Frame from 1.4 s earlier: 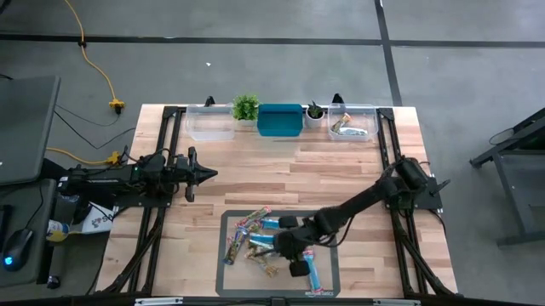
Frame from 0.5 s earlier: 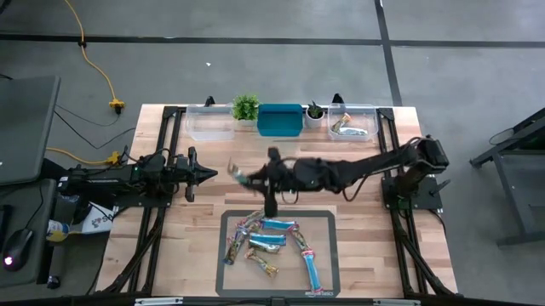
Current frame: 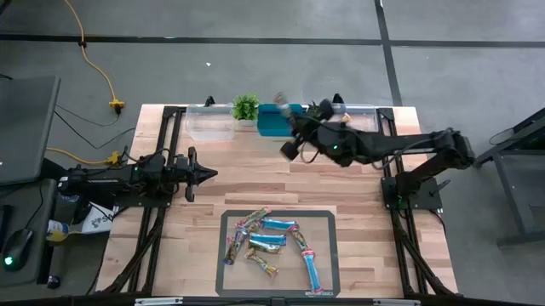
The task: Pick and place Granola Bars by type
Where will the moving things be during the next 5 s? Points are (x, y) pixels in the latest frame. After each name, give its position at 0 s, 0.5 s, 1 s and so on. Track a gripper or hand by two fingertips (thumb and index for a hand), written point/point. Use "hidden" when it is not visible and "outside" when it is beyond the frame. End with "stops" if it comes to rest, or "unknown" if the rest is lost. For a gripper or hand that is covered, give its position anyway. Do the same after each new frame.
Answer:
gold and blue wrapped granola bar: (284, 108) hidden hidden hidden (351, 122) (352, 123) (353, 124) (353, 124) (353, 124) (353, 124) hidden
right gripper: (290, 111)/(285, 115) (313, 110)/(309, 113) (336, 108)/(332, 112) (350, 110)/(347, 114) (350, 116)/(349, 121) (350, 120)/(349, 125) (351, 116)/(348, 128) (348, 114)/(345, 127) (341, 114)/(339, 126) (328, 126)/(328, 135) (314, 156)/(318, 165)

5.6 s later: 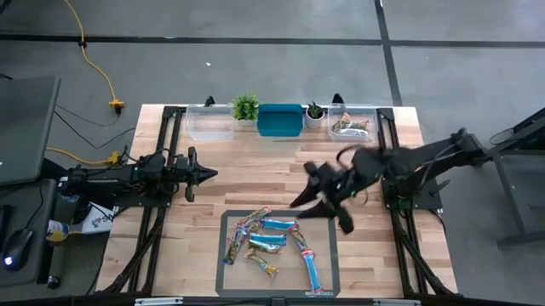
gold and blue wrapped granola bar: (261, 263) (261, 263) (261, 263) (261, 263) (261, 263) (261, 263) (261, 263) (261, 263) (261, 263) (260, 264) (241, 269)
right gripper: (290, 206)/(297, 217) (255, 257)/(261, 269) (264, 274)/(268, 288) (258, 282)/(259, 297) (259, 273)/(256, 288) (266, 263)/(260, 278) (267, 260)/(260, 274) (267, 259)/(261, 272) (265, 261)/(261, 270) (264, 263)/(261, 269) (244, 269)/(242, 275)

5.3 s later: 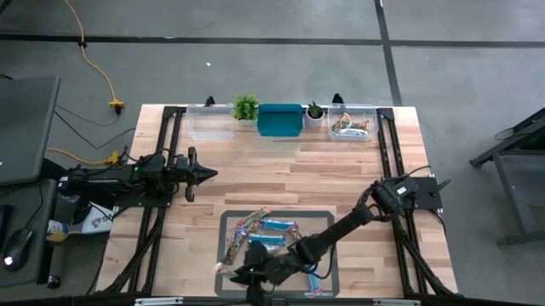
gold and blue wrapped granola bar: (230, 272) (218, 242) (241, 173) (286, 111) hidden hidden hidden hidden (351, 114) stops
right gripper: (232, 273)/(230, 279) (222, 243)/(220, 248) (245, 175)/(242, 179) (291, 115)/(287, 118) (324, 103)/(321, 107) (341, 111)/(338, 116) (347, 114)/(343, 118) stops

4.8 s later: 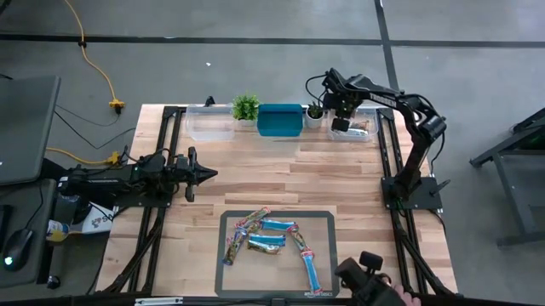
right gripper: (347, 110)/(346, 116) (347, 111)/(346, 117) (347, 110)/(345, 122) (345, 109)/(341, 121) (333, 132)/(332, 143) (319, 162)/(320, 171) (304, 191)/(309, 199) (295, 230)/(289, 239) (302, 232)/(291, 241) stops

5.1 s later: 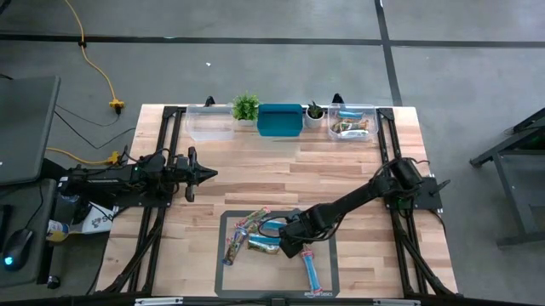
granola bar with pink ends: (300, 240) (300, 239) (297, 235) (295, 230) hidden hidden (279, 104) (285, 107) (284, 108) (282, 115) (282, 127)
right gripper: (302, 236)/(295, 241) (302, 236)/(296, 240) (299, 232)/(294, 236) (292, 216)/(287, 219) (282, 178)/(277, 181) (277, 131)/(272, 133) (282, 104)/(277, 107) (287, 105)/(283, 108) (286, 106)/(282, 111) (283, 113)/(281, 118) (283, 122)/(282, 130)
human hand: outside outside outside outside outside outside outside (322, 297)/(320, 284) (316, 293)/(311, 278) (309, 290)/(302, 275) (305, 293)/(301, 279)

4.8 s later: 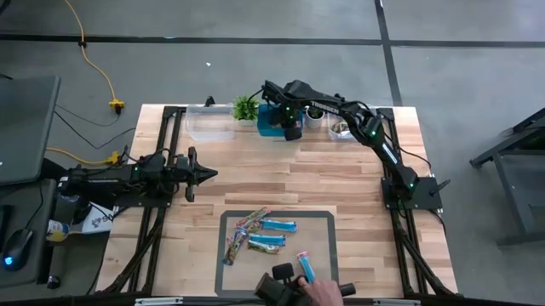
right gripper: (283, 123)/(282, 129) (283, 121)/(282, 131) (282, 110)/(280, 120) (279, 111)/(280, 120) (273, 163)/(274, 170) (282, 214)/(278, 222) (295, 262)/(286, 270) (306, 272)/(294, 281) (312, 271)/(300, 280) (313, 271)/(302, 278) (313, 272)/(304, 277)

